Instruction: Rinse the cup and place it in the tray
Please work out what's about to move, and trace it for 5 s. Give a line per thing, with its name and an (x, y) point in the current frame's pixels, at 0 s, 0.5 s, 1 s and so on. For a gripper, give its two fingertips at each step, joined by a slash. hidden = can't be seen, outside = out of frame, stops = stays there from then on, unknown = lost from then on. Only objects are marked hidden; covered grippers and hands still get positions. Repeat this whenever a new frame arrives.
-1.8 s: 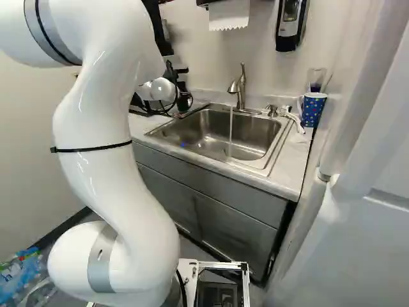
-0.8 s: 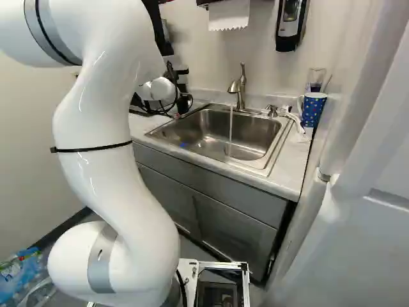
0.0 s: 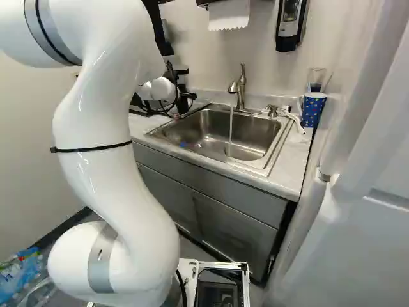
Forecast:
black robot gripper: (167, 95)/(195, 98) (166, 92)/(195, 95) (166, 86)/(194, 89) (165, 79)/(194, 82) (166, 74)/(195, 77) (168, 70)/(197, 73) (172, 68)/(201, 70) (181, 66)/(209, 69) (190, 62)/(218, 64) (199, 54)/(228, 57) (205, 54)/(234, 57)

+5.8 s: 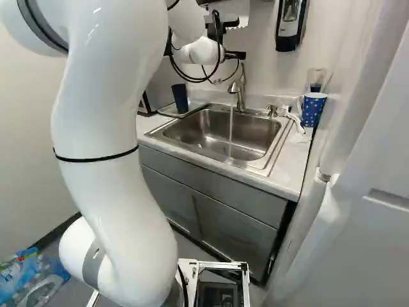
black robot gripper: (215, 54)/(245, 56) (215, 56)/(245, 58) (215, 57)/(245, 60) (215, 59)/(245, 62) (215, 61)/(245, 64) (216, 63)/(245, 67) (217, 64)/(246, 68) (220, 67)/(251, 70) (220, 74)/(252, 77) (219, 84)/(252, 86) (218, 94)/(251, 97)

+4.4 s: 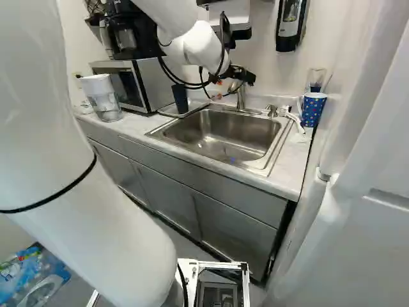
metal faucet handle: (242, 75) (242, 75) (242, 75) (242, 75) (242, 75) (244, 75) (249, 75) (253, 74) (258, 73) (266, 71) (272, 69)
black robot gripper: (220, 82)/(252, 84) (218, 92)/(251, 95) (217, 101)/(251, 105) (215, 106)/(248, 111) stops

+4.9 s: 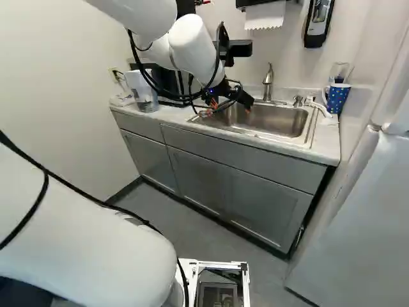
metal faucet handle: (270, 70) (277, 68) (281, 68) stops
black robot gripper: (215, 107)/(249, 111) (215, 107)/(249, 111) (215, 107)/(249, 111) (214, 107)/(248, 112) (212, 110)/(246, 114) (207, 114)/(241, 118) (199, 121)/(233, 124) (190, 129)/(223, 132) (181, 138)/(214, 139) (176, 146)/(208, 145) (173, 151)/(205, 148)

